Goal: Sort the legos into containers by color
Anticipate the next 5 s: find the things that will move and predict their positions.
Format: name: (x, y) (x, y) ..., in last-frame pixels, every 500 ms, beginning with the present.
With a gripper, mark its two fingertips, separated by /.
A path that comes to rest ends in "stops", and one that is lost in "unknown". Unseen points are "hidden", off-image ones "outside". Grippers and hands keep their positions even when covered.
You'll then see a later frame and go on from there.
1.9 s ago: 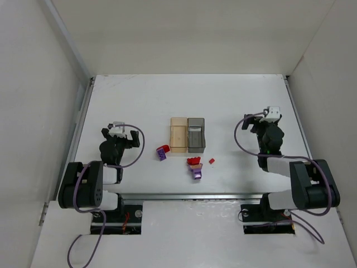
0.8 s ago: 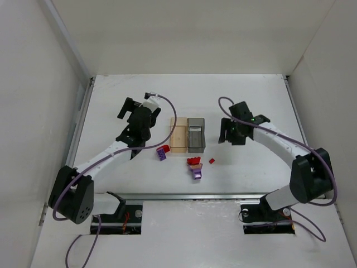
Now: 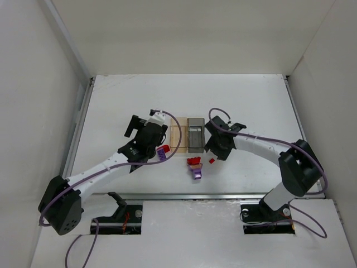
tiny red lego: (211, 161) (213, 161) (209, 160) (219, 162) hidden (196, 134) stops
red curved lego: (163, 149) (163, 149) (163, 149) (164, 149) (165, 149) (166, 151) hidden hidden (160, 127) (162, 123) (162, 123)
flat purple lego: (161, 154) (161, 154) (161, 154) (161, 154) hidden hidden hidden hidden (158, 131) stops
robot's left gripper: (132, 125)/(152, 131) (131, 126)/(151, 133) (131, 127)/(151, 134) (133, 135)/(151, 142) (149, 137)/(164, 151) (154, 138)/(165, 154) (156, 145)/(164, 157) (160, 147)/(163, 154) (153, 138)/(158, 144) (155, 124)/(159, 131) (156, 122)/(160, 129)
robot's right gripper: (208, 151)/(218, 157) (208, 157)/(216, 164) (209, 159)/(211, 161) (222, 144)/(224, 145) (195, 131)/(196, 130) (192, 131)/(201, 127) (190, 132)/(199, 128) (190, 130)/(199, 125) (186, 126)/(195, 121) (176, 119)/(183, 108) (166, 126)/(171, 119)

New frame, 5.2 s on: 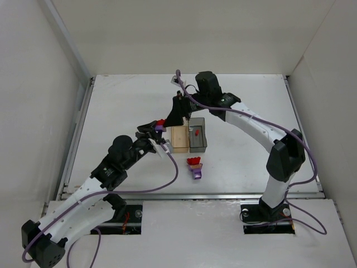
red curved lego: (162, 122) (162, 124) (164, 121) (166, 115) (169, 112) (173, 113) (177, 116) (178, 116) (175, 123) (169, 134) (178, 131)
flat purple lego: (160, 128) (160, 129) (161, 126) (163, 118) (165, 114) (168, 114) hidden (172, 112) hidden hidden hidden
robot's left gripper: (157, 122)/(161, 130) (156, 124)/(160, 131) (151, 118)/(163, 137) (156, 119)/(172, 131) (157, 120)/(171, 127) (169, 118)/(180, 125) (171, 118)/(179, 122) (173, 118)/(177, 120) (170, 118)/(174, 121) (157, 131)/(163, 138) (150, 132)/(159, 147)
robot's right gripper: (163, 125)/(166, 119) (162, 125)/(163, 122) (162, 123)/(163, 121) (166, 109)/(171, 109) (173, 113)/(179, 113) (175, 113)/(180, 112) (176, 114)/(181, 113) (176, 116)/(182, 115) (176, 118)/(178, 117) (167, 131)/(168, 131) (166, 133)/(168, 133)

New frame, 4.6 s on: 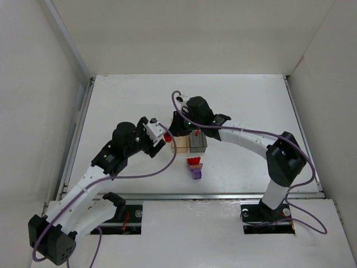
red curved lego: (168, 136) (181, 130) (193, 131) (196, 136) (196, 137) (196, 137) (196, 137) (196, 137) (193, 137) (192, 136) hidden
flat purple lego: hidden (116, 122) hidden hidden hidden hidden hidden hidden (175, 143) stops
robot's left gripper: (153, 129)/(163, 142) (147, 132)/(157, 147) (125, 126)/(143, 133) (107, 120)/(120, 132) (117, 116)/(115, 134) (117, 121)/(116, 125) (137, 111)/(138, 116) (176, 111)/(180, 114) (174, 126)/(183, 133) (172, 110)/(186, 121) (142, 112)/(162, 116)
robot's right gripper: (167, 133)/(168, 133) (170, 132)/(171, 132) (194, 126)/(195, 126) (190, 123)/(200, 123) (186, 116)/(197, 114) (183, 111)/(194, 110) (192, 111)/(202, 111) (207, 121)/(218, 123) (203, 125)/(215, 126) (197, 145)/(211, 145) (190, 158)/(202, 156)

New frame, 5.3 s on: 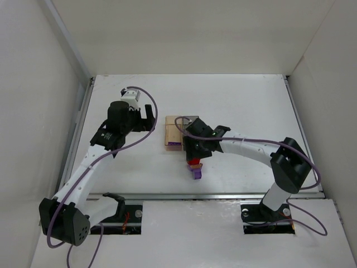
red scalloped lego: (194, 160) (191, 162) (189, 160) (182, 156) (183, 156) (180, 160) (181, 158) (179, 153) (187, 140) (191, 126) (188, 131)
red lego brick: (194, 164) (193, 165) (191, 163) (186, 159) (187, 159) (186, 162) (187, 161) (186, 170) (197, 169) (208, 155) (210, 146)
purple lego with orange print: (196, 167) (194, 168) (193, 167) (190, 164) (192, 164) (192, 168) (192, 166) (192, 175) (201, 175) (209, 162) (209, 153)
rounded purple lego with blue print: (197, 174) (196, 175) (196, 173) (194, 169) (196, 169) (195, 172) (196, 169) (195, 180) (204, 180) (211, 167) (210, 159)
robot's left gripper: (135, 119)/(156, 120) (139, 119)/(158, 122) (142, 120)/(159, 127) (156, 130)/(165, 145) (181, 135)/(176, 160) (187, 145)/(180, 168) (187, 151)/(183, 164) (183, 149)/(179, 162) (187, 135)/(187, 148) (189, 120)/(195, 130) (188, 120)/(196, 135)
robot's right gripper: (187, 159)/(199, 157) (189, 161)/(196, 160) (192, 163)/(199, 162) (186, 158)/(191, 155) (186, 161)/(189, 156) (184, 163)/(187, 157) (185, 161)/(188, 155) (187, 171)/(191, 166) (198, 169)/(203, 166) (209, 155)/(215, 154) (211, 148)/(218, 147)

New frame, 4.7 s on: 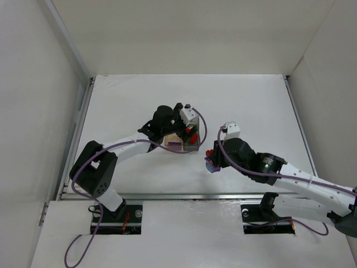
red lego brick: (210, 154) (209, 140) (208, 133) (208, 132) (208, 132) hidden hidden hidden (192, 135) stops
purple lego with orange print: (210, 161) (208, 147) (206, 141) (205, 141) (204, 141) (199, 145) (187, 147) (179, 144) (179, 135) (182, 119) (181, 116)
rounded purple lego with blue print: (213, 166) (209, 153) (207, 148) (206, 147) (205, 147) (197, 150) (184, 153) (177, 151) (177, 142) (180, 125) hidden
robot's left gripper: (188, 117)/(197, 132) (191, 124)/(195, 141) (197, 131)/(202, 150) (200, 131)/(208, 144) (204, 136)/(206, 140) (197, 139)/(200, 143) (178, 141)/(182, 145) (173, 141)/(177, 145) (172, 131)/(177, 134) (174, 114)/(180, 115) (174, 118)/(179, 119)
robot's right gripper: (210, 155)/(217, 153) (210, 138)/(217, 138) (208, 134)/(215, 135) (207, 133)/(214, 135) (207, 133)/(214, 134) (199, 130)/(206, 131) (192, 120)/(199, 121) (186, 127)/(195, 127) (191, 121)/(205, 122) (178, 133)/(190, 128) (173, 128)/(185, 124)

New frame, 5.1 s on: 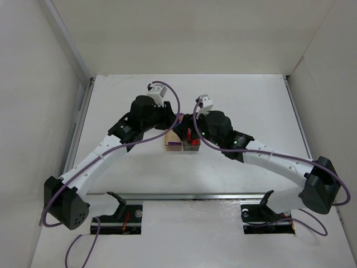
purple lego with orange print: (180, 117) hidden hidden (185, 117) (170, 100) (171, 119) (171, 132) stops
rounded purple lego with blue print: hidden hidden hidden hidden (187, 139) (187, 139) (187, 139) hidden (176, 129) stops
robot's left gripper: (173, 119)/(178, 120) (175, 120)/(181, 120) (176, 120)/(181, 121) (178, 120)/(183, 120) (164, 103)/(169, 102) (164, 128)/(169, 128) (163, 127)/(175, 128) (139, 118)/(155, 115) (134, 124)/(150, 120) (122, 121)/(139, 118) (119, 120)/(137, 116)
robot's right gripper: (173, 128)/(185, 124) (175, 128)/(188, 124) (175, 128)/(185, 124) (179, 125)/(185, 122) (185, 140)/(191, 138) (189, 139)/(194, 138) (183, 135)/(188, 134) (173, 130)/(179, 129) (173, 123)/(191, 121) (258, 98)/(275, 108) (255, 101)/(272, 111)

